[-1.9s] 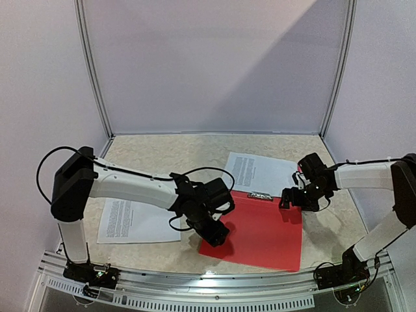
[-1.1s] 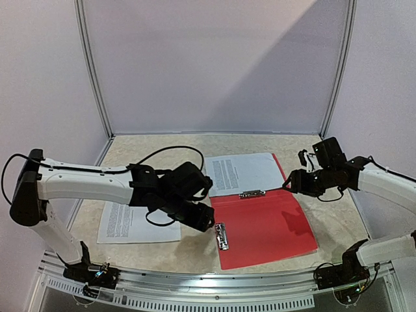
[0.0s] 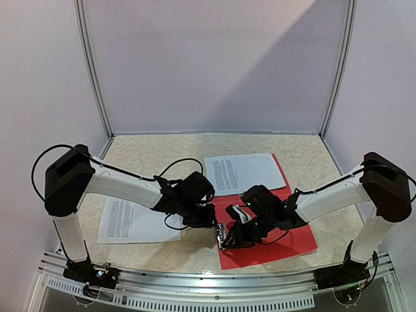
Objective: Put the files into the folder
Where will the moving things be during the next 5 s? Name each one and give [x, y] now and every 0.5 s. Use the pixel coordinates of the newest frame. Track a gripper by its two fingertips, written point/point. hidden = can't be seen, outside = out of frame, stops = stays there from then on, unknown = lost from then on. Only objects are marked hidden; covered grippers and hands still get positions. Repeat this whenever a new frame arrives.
red folder: [255, 210] [255, 210] [255, 210] [255, 209] [255, 206] [253, 203] [252, 204] [252, 204] [249, 204] stops
white printed sheet: [244, 174] [244, 174] [244, 174] [244, 173] [243, 170] [233, 166] [231, 170] [231, 170] [234, 170] stops
robot's left gripper: [211, 224]/[216, 224] [213, 223]/[217, 223] [221, 214]/[222, 214] [223, 221]/[223, 221] [226, 221]/[226, 221] [224, 218]/[228, 218] [222, 182]/[236, 189] [224, 228]/[234, 242] [211, 214]/[222, 225] [196, 198]/[209, 204] [189, 188]/[203, 192]
robot's right gripper: [223, 247]/[227, 247] [220, 248]/[223, 248] [220, 249]/[221, 249] [221, 247]/[222, 247] [225, 246]/[225, 246] [213, 222]/[220, 222] [266, 173]/[289, 177] [302, 192]/[326, 194] [298, 215]/[311, 217] [295, 226]/[303, 228] [296, 222]/[314, 225]

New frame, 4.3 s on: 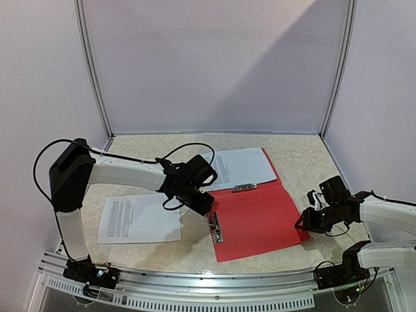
white printed sheet: [141, 218] [141, 218] [141, 218] [141, 218] [141, 219] [136, 215] [138, 219] [138, 219] [137, 220] [170, 209] [227, 202]
robot's left gripper: [197, 202]/[210, 209] [193, 195]/[206, 198] [153, 167]/[173, 167] [114, 193]/[132, 187] [115, 205]/[130, 197] [118, 202]/[132, 193] [119, 201]/[133, 192] [119, 201]/[133, 192] [119, 201]/[133, 192] [100, 174]/[117, 167] [112, 175]/[129, 169]
robot's right gripper: [295, 226]/[304, 228] [295, 228]/[305, 230] [284, 201]/[303, 202] [202, 207]/[222, 203] [160, 219]/[183, 217] [152, 214]/[172, 218] [159, 218]/[177, 225] [158, 218]/[168, 224] [165, 223]/[166, 224] [178, 214]/[178, 214] [267, 192]/[267, 192]

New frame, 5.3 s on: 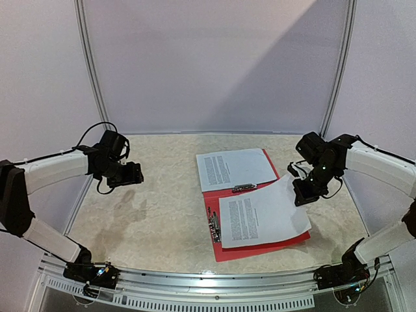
white printed sheet: [263, 216] [268, 227] [265, 228] [263, 229] [261, 227] [258, 223] [257, 219] stops
robot's left gripper: [125, 182]/[143, 179] [128, 182]/[145, 179] [130, 184]/[147, 181] [133, 185]/[150, 183] [135, 186]/[152, 184] [136, 188]/[154, 186] [137, 189]/[155, 187] [138, 190]/[156, 189] [139, 191]/[157, 190] stops
robot's right gripper: [296, 204]/[296, 204] [302, 216]/[302, 216] [295, 209]/[295, 209] [297, 222]/[297, 222] [297, 220]/[297, 220] [292, 214]/[292, 214] [290, 213]/[290, 213] [291, 210]/[291, 210] [292, 212]/[292, 212] [294, 211]/[294, 211] [291, 206]/[291, 206]

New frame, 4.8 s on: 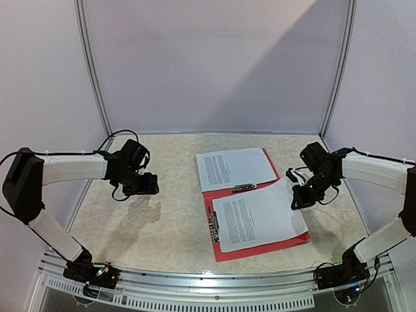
robot's left gripper: [141, 192]/[158, 191] [142, 193]/[159, 192] [142, 194]/[160, 193] [144, 193]/[161, 192] [164, 190]/[181, 191] [200, 195]/[213, 194] [209, 203]/[220, 202] [211, 210]/[222, 210] [213, 208]/[223, 207] [217, 221]/[227, 221] [211, 191]/[225, 191]
robot's right gripper: [293, 208]/[293, 208] [291, 207]/[291, 207] [289, 208]/[292, 207] [289, 200]/[304, 196] [262, 196]/[277, 195] [240, 206]/[247, 207] [239, 204]/[245, 205] [239, 206]/[246, 206] [240, 207]/[247, 208] [239, 210]/[247, 211] [228, 218]/[236, 220]

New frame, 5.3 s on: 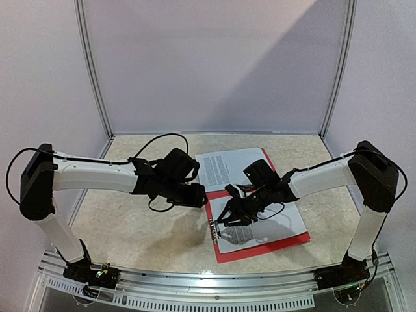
red folder: [248, 205] [248, 205] [248, 205] [248, 205] [248, 205] [249, 203] [252, 203] [258, 205] [263, 204] [266, 203] [267, 202]
white printed sheet: [257, 220] [257, 220] [257, 220] [257, 220] [257, 220] [259, 218] [262, 218] [268, 219] [272, 219] [276, 216] [277, 214]
white printed sheet: [235, 170] [235, 170] [235, 170] [235, 170] [235, 170] [234, 169] [236, 170] [245, 171] [250, 171] stops
robot's left gripper: [193, 200]/[207, 201] [189, 214]/[201, 215] [190, 215]/[202, 216] [190, 215]/[202, 216] [191, 216]/[203, 216] [199, 218]/[210, 218] [208, 219]/[217, 218] [217, 216]/[222, 217] [222, 215]/[225, 215] [225, 214]/[228, 214] [221, 216]/[226, 216]
robot's right gripper: [218, 222]/[224, 225] [211, 225]/[215, 228] [210, 225]/[213, 226] [211, 228]/[213, 229] [212, 229]/[214, 230] [217, 237]/[218, 237] [219, 239]/[220, 239] [222, 240]/[223, 241] [230, 240]/[230, 240] [237, 240]/[238, 240] [239, 240]/[240, 240]

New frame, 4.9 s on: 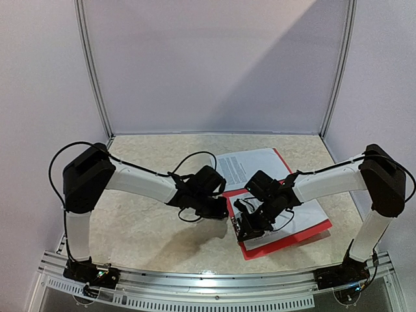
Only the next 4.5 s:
red folder: [267, 202] [267, 202] [269, 203] [273, 205] [275, 205] stops
white printed sheet: [277, 214] [277, 214] [279, 215] [283, 219] [284, 221] [284, 223] stops
white printed sheet: [250, 170] [250, 170] [252, 170] [260, 170] [264, 170] [268, 170] [272, 171] stops
robot's left gripper: [224, 215]/[228, 215] [225, 222]/[230, 222] [232, 222]/[237, 221] [236, 220]/[237, 220] [237, 219]/[238, 219] [237, 219]/[238, 219] [238, 219]/[239, 219] [233, 214]/[238, 214] [215, 187]/[233, 191] [212, 221]/[226, 227]
robot's right gripper: [240, 240]/[240, 240] [239, 240]/[239, 240] [239, 240]/[240, 240] [240, 240]/[240, 240] [244, 242]/[244, 242] [240, 243]/[240, 243] [239, 244]/[243, 245] [242, 224]/[253, 228] [294, 198]/[312, 207] [308, 211]/[326, 222]

